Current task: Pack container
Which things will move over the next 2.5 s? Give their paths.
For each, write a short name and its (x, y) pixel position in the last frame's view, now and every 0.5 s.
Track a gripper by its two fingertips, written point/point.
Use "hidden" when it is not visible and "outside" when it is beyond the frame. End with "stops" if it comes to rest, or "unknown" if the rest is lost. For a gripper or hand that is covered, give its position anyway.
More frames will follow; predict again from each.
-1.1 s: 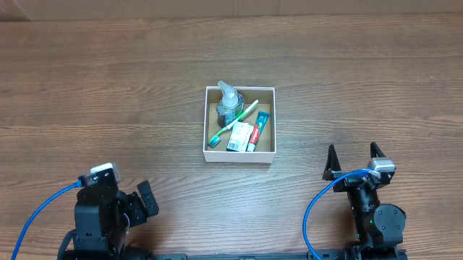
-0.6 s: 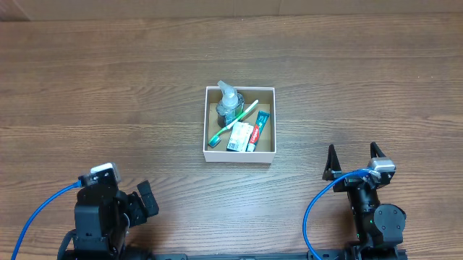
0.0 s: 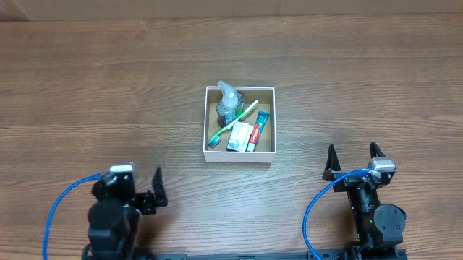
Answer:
robot's left gripper: (118, 171)/(158, 169) (125, 146)/(166, 152) (128, 150)/(168, 156) stops

